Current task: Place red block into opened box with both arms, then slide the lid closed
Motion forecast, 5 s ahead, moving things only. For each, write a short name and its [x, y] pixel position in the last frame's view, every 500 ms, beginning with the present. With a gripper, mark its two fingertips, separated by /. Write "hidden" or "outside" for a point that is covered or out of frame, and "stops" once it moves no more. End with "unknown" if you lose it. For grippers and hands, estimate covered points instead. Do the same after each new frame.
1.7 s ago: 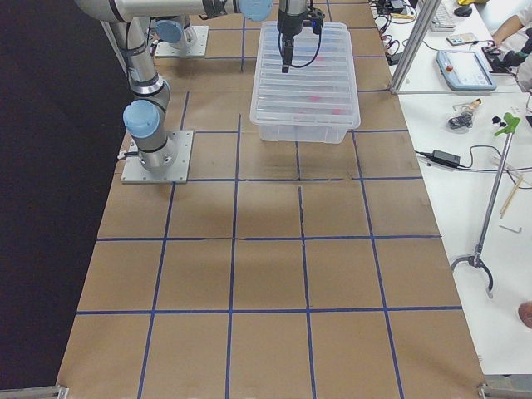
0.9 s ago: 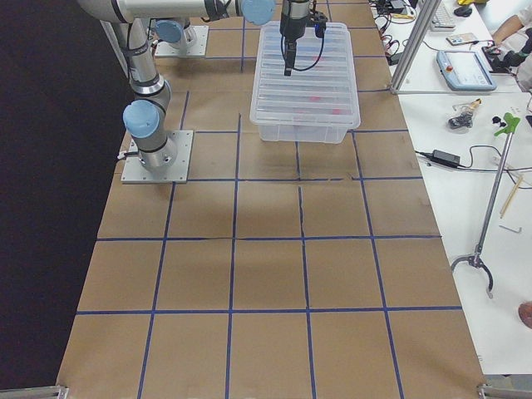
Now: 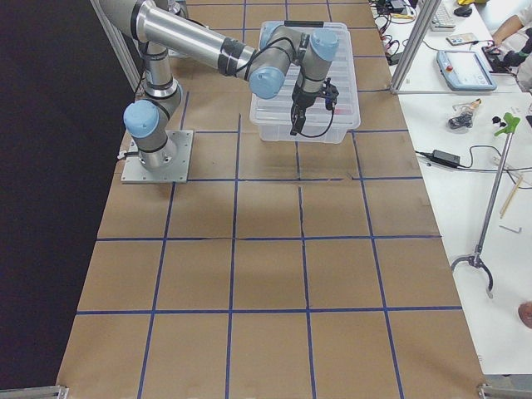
clear ribbed plastic lid: [305, 73] [305, 73] [305, 77] [305, 89] [305, 101] [305, 106] stops
left gripper: [293, 135]/[297, 131] [291, 139]/[294, 134] [289, 145]/[293, 141] [289, 159]/[293, 155] [289, 173]/[293, 169] [285, 154]/[289, 150] [279, 111]/[282, 107] [272, 75]/[275, 71] stops

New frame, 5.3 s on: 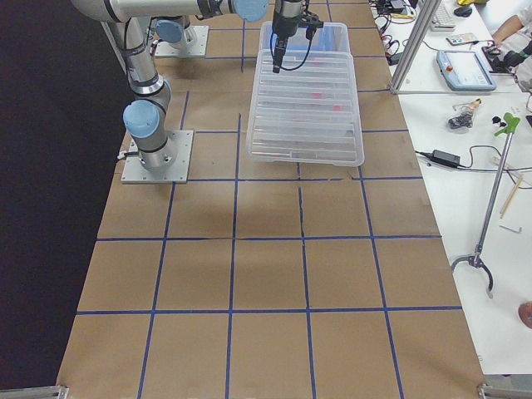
clear ribbed plastic lid: [305, 106] [305, 106] [305, 106] [305, 106] [305, 106] [305, 106] [305, 106] [305, 106] [305, 104] [305, 98] [305, 93]
left gripper: [275, 72]/[278, 69] [275, 73]/[278, 69] [275, 73]/[278, 70] [275, 73]/[278, 70] [276, 74]/[278, 71] [280, 100]/[283, 97] [285, 143]/[289, 139] [287, 178]/[292, 174] [286, 187]/[292, 183] [285, 178]/[292, 175] [284, 170]/[292, 167]

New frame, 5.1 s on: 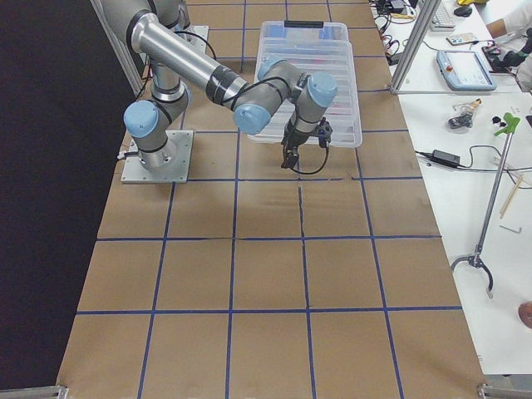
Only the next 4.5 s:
clear ribbed plastic lid: [305, 91] [305, 89] [305, 86] [305, 84] [305, 84] [305, 80] [304, 75] stops
left gripper: [284, 168]/[292, 165] [286, 160]/[294, 157] [289, 151]/[295, 149] [290, 145]/[296, 142] [288, 142]/[294, 139] [288, 132]/[294, 129] [288, 121]/[294, 119] [288, 109]/[292, 107] [283, 90]/[287, 88] [278, 74]/[282, 72]

